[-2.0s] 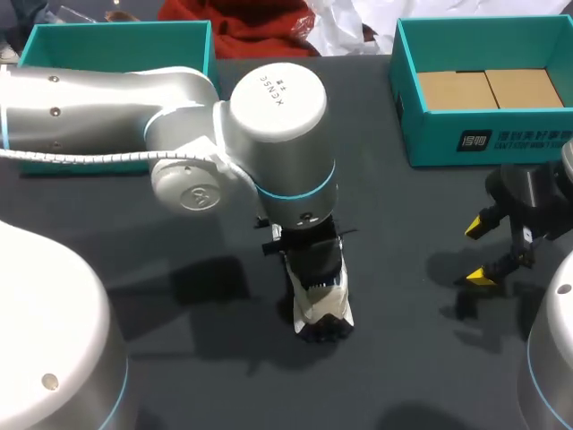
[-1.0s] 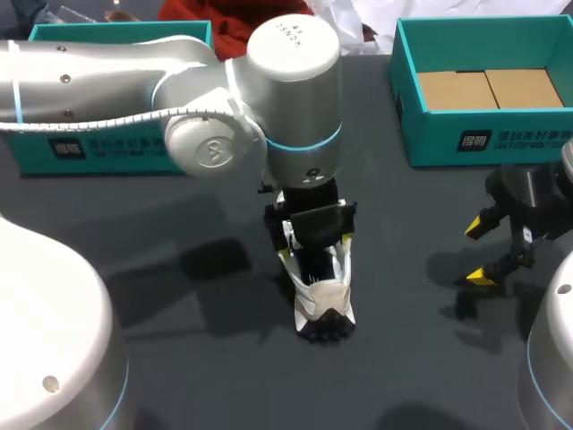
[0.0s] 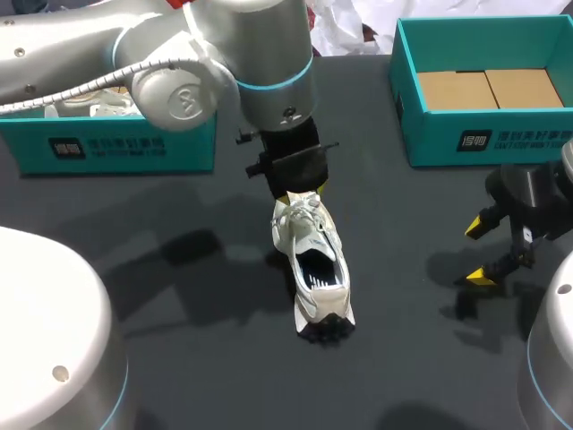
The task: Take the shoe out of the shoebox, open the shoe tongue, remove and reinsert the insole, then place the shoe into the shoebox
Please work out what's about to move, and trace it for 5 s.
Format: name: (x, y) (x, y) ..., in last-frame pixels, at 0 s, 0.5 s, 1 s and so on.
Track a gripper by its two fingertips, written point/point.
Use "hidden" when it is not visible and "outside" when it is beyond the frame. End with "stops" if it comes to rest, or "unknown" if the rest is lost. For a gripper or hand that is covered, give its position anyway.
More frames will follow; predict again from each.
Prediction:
robot's left gripper: (314, 192)/(288, 202) (306, 205)/(293, 209) (315, 243)/(305, 245) (320, 242)/(310, 245) (322, 258)/(311, 261) (318, 228)/(288, 241) (322, 210)/(272, 234) (320, 209)/(285, 246) (317, 216)/(308, 258) (318, 236)/(337, 275) (319, 255)/(335, 297)

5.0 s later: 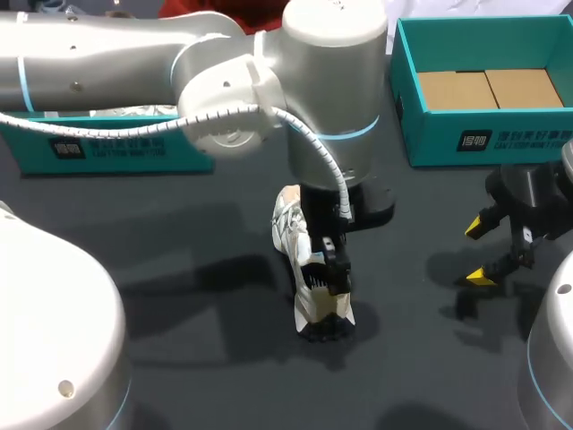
beige and white sneaker: (312, 262) (312, 262) (312, 262) (312, 262) (312, 262) (315, 259) (316, 243) (310, 206) (298, 167) (293, 148) (273, 107)
robot's left gripper: (319, 255)/(335, 297) (331, 268)/(348, 308) (333, 288)/(346, 320) (329, 301)/(340, 330) (331, 307)/(340, 330) (334, 317)/(338, 328) (328, 306)/(332, 314) (316, 262)/(319, 270) (303, 223)/(306, 230) (297, 206)/(301, 213) (271, 155)/(273, 162)

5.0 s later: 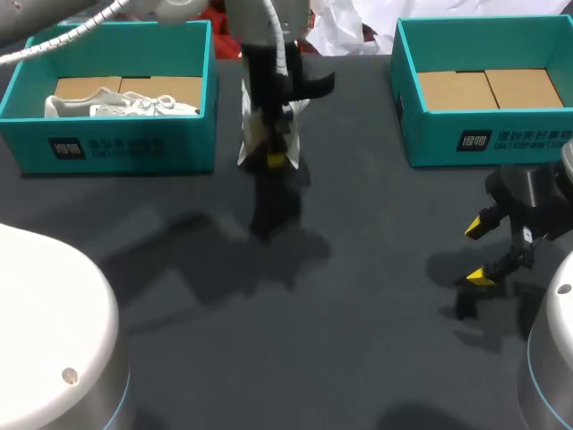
beige and white sneaker: (273, 107) (231, 64) (196, 42) (152, 21) (103, 8) (89, 3) (76, 2) (62, 1) (62, 1) (66, 0) (75, 0)
robot's left gripper: (271, 155)/(273, 162) (225, 105)/(227, 111) (216, 97)/(218, 103) (141, 50)/(142, 55) (92, 22)/(93, 27) (87, 14)/(89, 18) outside/(52, 3) outside outside outside outside

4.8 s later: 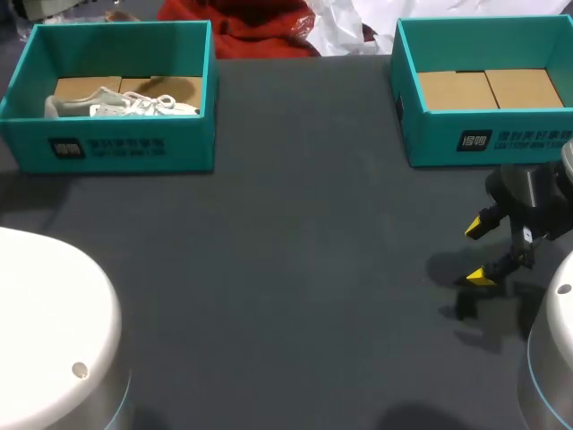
beige and white sneaker: (68, 0) (85, 0) (93, 2) (98, 18) (104, 31) (109, 43) (114, 50) (117, 55) (122, 59) (127, 66) (130, 72)
robot's left gripper: outside outside outside (20, 14)/(11, 15) (33, 34)/(24, 34) (37, 47)/(29, 47) (44, 54)/(36, 54) (47, 61)/(39, 61) (53, 62)/(44, 63) (59, 68)/(51, 69) (63, 73)/(55, 74)

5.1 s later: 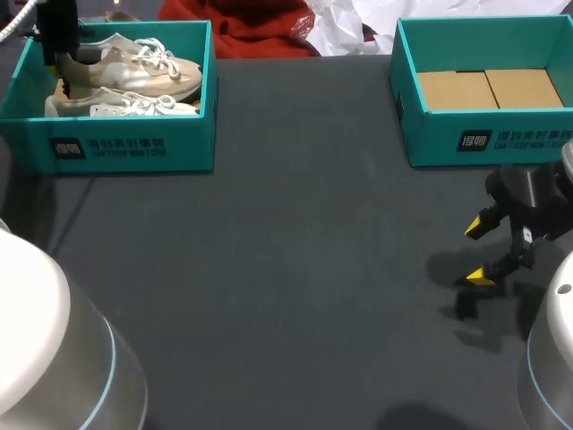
robot's left gripper: (64, 74)/(56, 74) (67, 80)/(59, 80) (69, 82)/(61, 82) (78, 83)/(58, 84) (82, 69)/(47, 71) (78, 41)/(34, 46) (60, 37)/(12, 41) (57, 53)/(9, 57) (56, 72)/(9, 75) (58, 92)/(13, 92) (62, 104)/(19, 103)

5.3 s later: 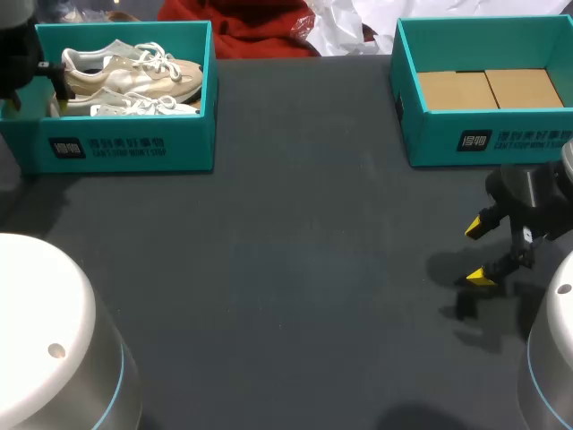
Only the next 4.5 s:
white sneaker with black logo: (121, 119) (121, 119) (121, 119) (121, 119) (120, 110) (117, 107) (107, 91) (99, 72) (93, 43) (86, 18)
robot's left gripper: (61, 110)/(20, 109) (67, 119)/(29, 117) (67, 124)/(30, 122) (63, 127)/(34, 126) (52, 126)/(45, 126) (48, 124)/(42, 124) (40, 108)/(34, 107) (29, 83)/(24, 82) (20, 50)/(14, 50) (9, 23)/(3, 22)

